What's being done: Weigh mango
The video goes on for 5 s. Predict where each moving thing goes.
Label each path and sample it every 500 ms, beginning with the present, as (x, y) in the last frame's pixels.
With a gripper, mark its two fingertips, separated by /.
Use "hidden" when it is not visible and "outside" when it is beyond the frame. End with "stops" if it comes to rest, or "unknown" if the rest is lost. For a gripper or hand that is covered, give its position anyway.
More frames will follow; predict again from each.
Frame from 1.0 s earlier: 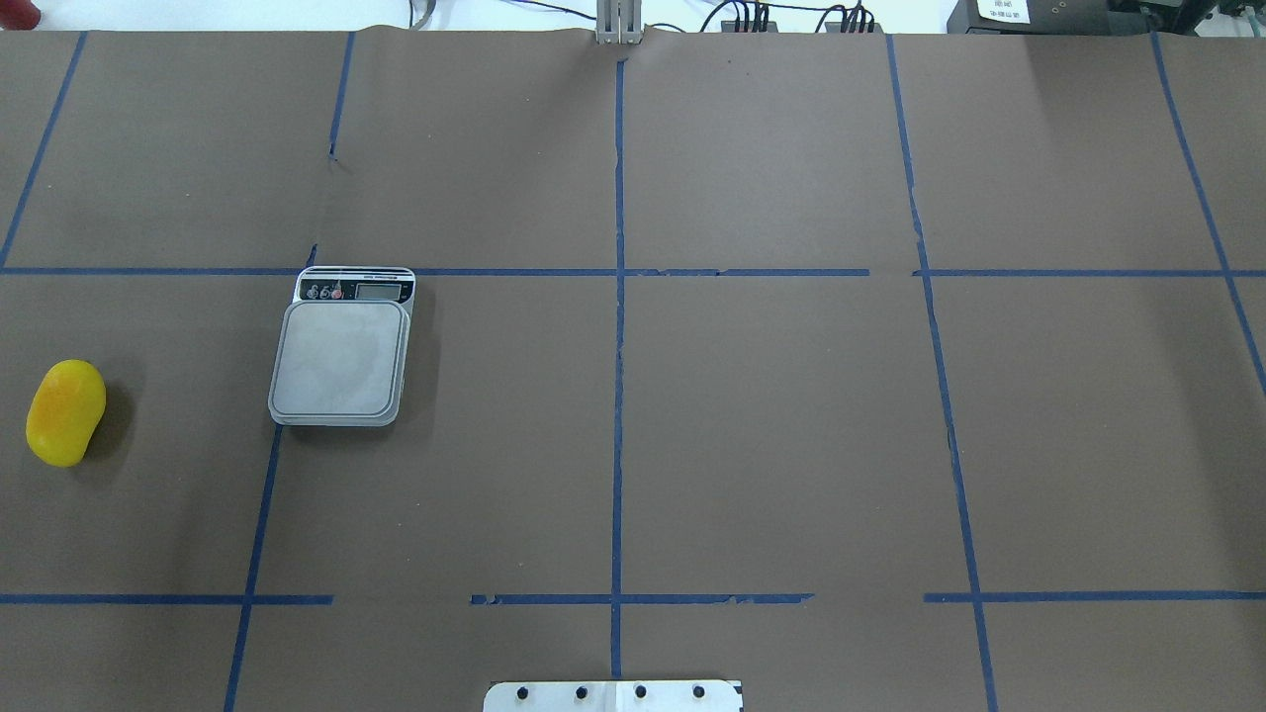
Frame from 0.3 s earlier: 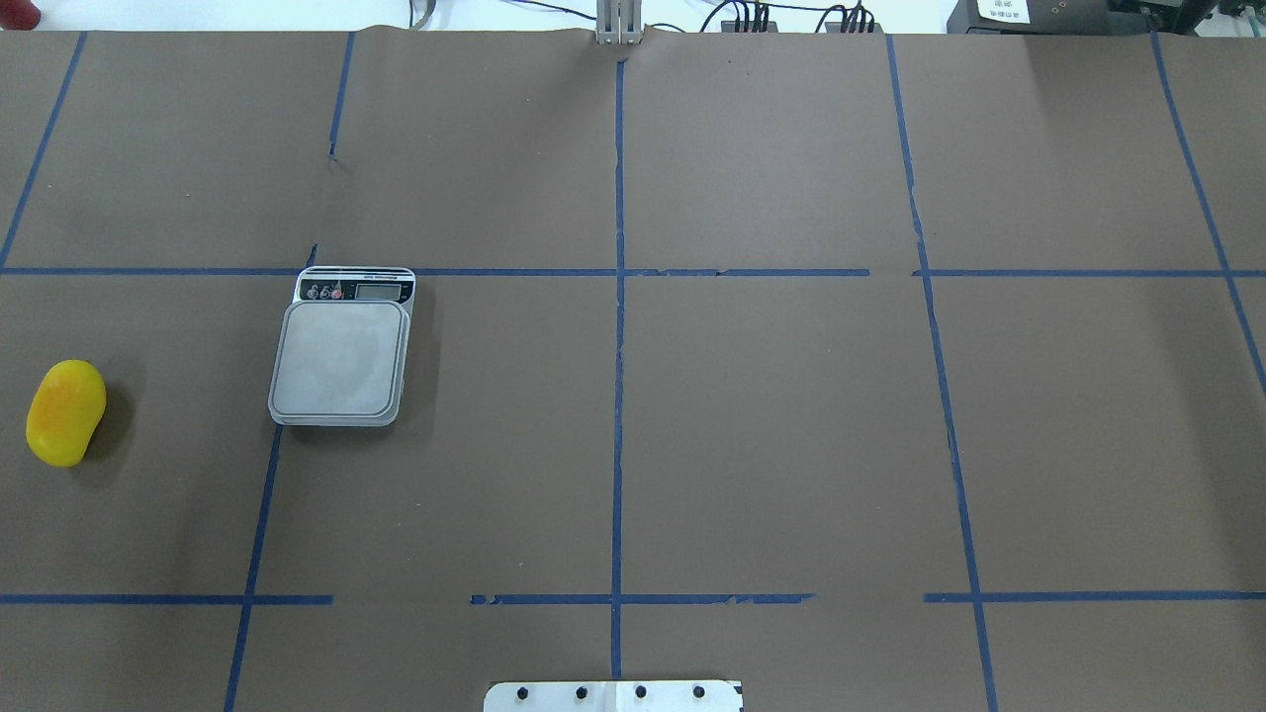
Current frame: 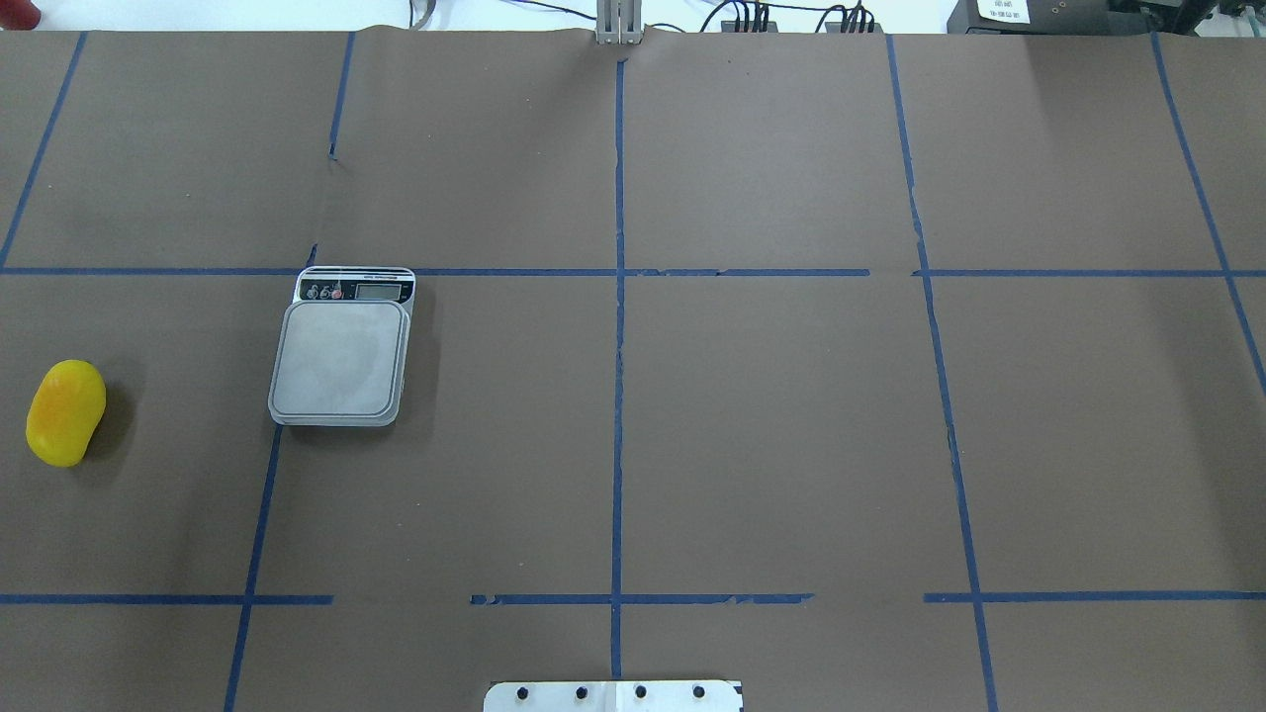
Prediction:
yellow mango: (65, 411) (65, 411) (65, 411) (65, 411) (65, 411) (65, 411) (65, 411) (165, 371) (265, 330) (324, 310) (328, 318)
robot's left gripper: outside outside outside outside/(46, 336) (15, 370)/(80, 373) (38, 399)/(100, 403) (60, 407)/(102, 409) (141, 359)/(181, 360) (303, 304)/(349, 304) (308, 307)/(354, 307) (313, 318)/(359, 318)

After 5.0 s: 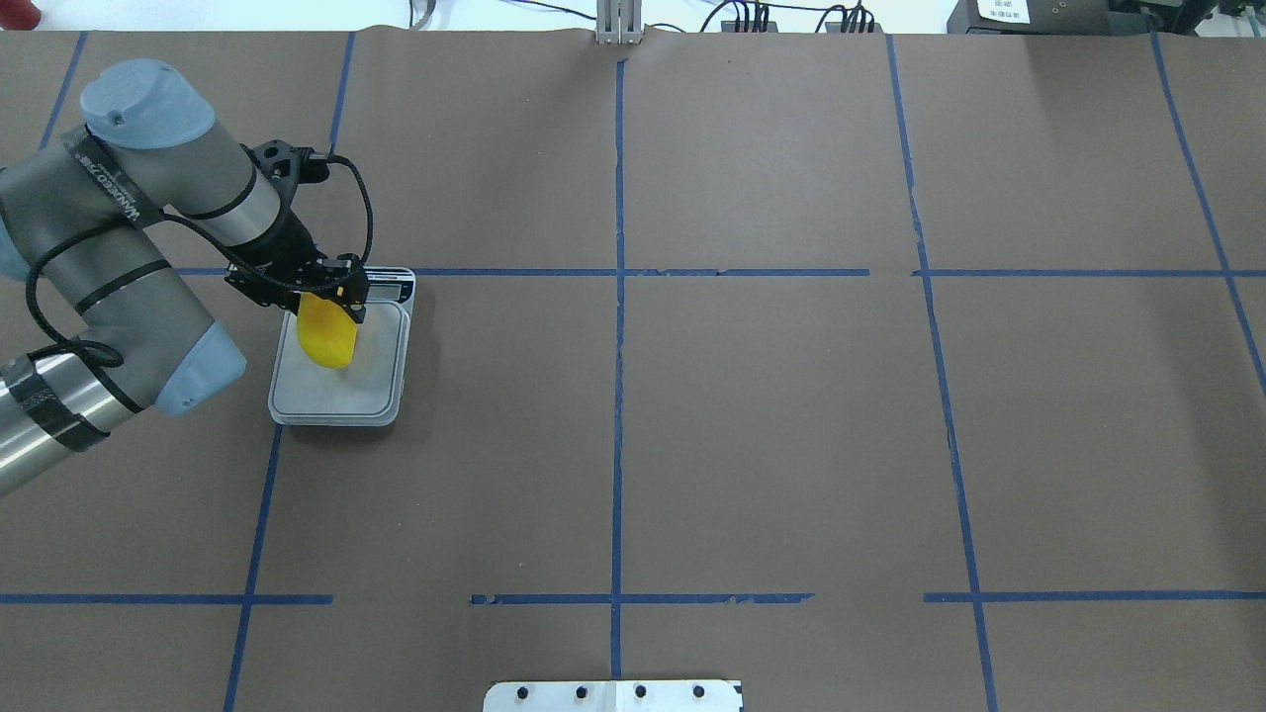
robot's left gripper: (313, 318)/(359, 318) (299, 317)/(367, 317) (267, 282)/(338, 281) (79, 254)/(152, 262) outside outside outside outside outside stops

